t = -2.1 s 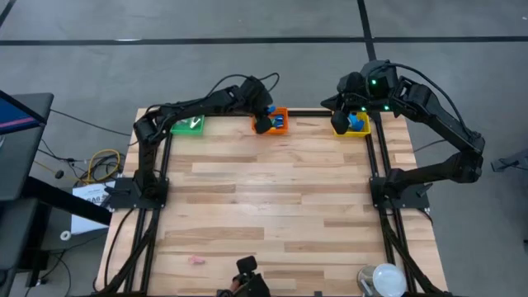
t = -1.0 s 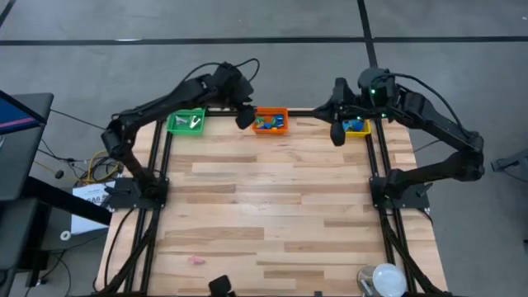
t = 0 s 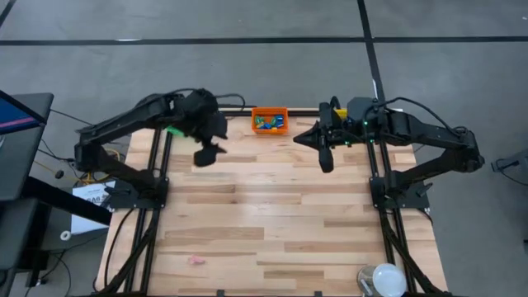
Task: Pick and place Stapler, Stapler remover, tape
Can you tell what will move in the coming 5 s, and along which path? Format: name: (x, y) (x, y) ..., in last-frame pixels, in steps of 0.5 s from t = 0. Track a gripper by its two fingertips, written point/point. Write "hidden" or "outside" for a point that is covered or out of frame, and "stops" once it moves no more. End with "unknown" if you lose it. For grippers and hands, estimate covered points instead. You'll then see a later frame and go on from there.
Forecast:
robot's left gripper: (227, 139)/(226, 151) (221, 168)/(212, 188) (209, 210)/(202, 229) (209, 239)/(204, 259) (203, 252)/(198, 272) (203, 252)/(199, 271) (201, 252)/(198, 268) (199, 259)/(197, 269) (196, 261)/(195, 268) stops
robot's right gripper: (294, 140)/(294, 140) (294, 140)/(294, 140) (294, 140)/(294, 140) (296, 147)/(296, 147) (297, 150)/(297, 150) (298, 156)/(298, 156) stops

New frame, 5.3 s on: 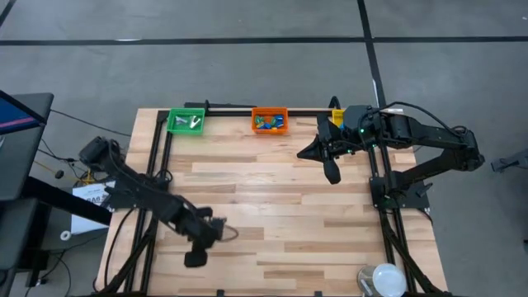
robot's left gripper: (209, 247)/(209, 249) (228, 202)/(228, 204) (221, 142)/(222, 143) (196, 112)/(197, 112) (187, 115)/(188, 116) (187, 110)/(190, 110) (185, 106)/(191, 108) (203, 111)/(208, 114) (222, 127)/(223, 129) (238, 146)/(238, 147) (240, 156)/(240, 156)
robot's right gripper: (298, 156)/(298, 156) (298, 157)/(298, 157) (299, 156)/(299, 156) (300, 143)/(300, 143) (301, 130)/(301, 130) stops

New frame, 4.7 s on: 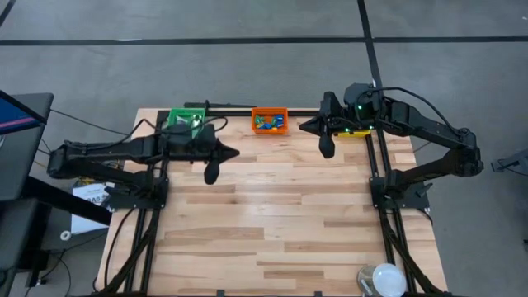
robot's left gripper: (239, 152)/(239, 153) (241, 160)/(241, 160) (253, 176)/(253, 176) (233, 180)/(233, 180) (215, 187)/(215, 187) (210, 187)/(210, 187) (208, 187)/(208, 187) (209, 186)/(209, 186) stops

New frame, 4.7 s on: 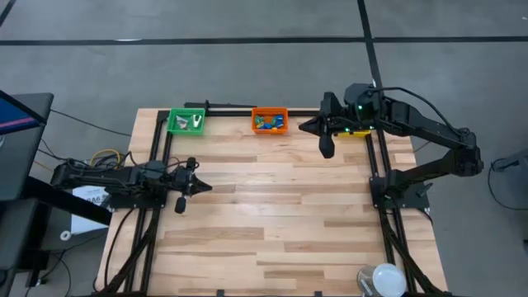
robot's right gripper: (299, 128)/(299, 128) (292, 133)/(292, 133) (292, 136)/(292, 136) (317, 134)/(317, 134) (324, 159)/(324, 159) (331, 167)/(331, 167) (334, 163)/(334, 163) (333, 168)/(333, 168) (332, 177)/(332, 177) stops

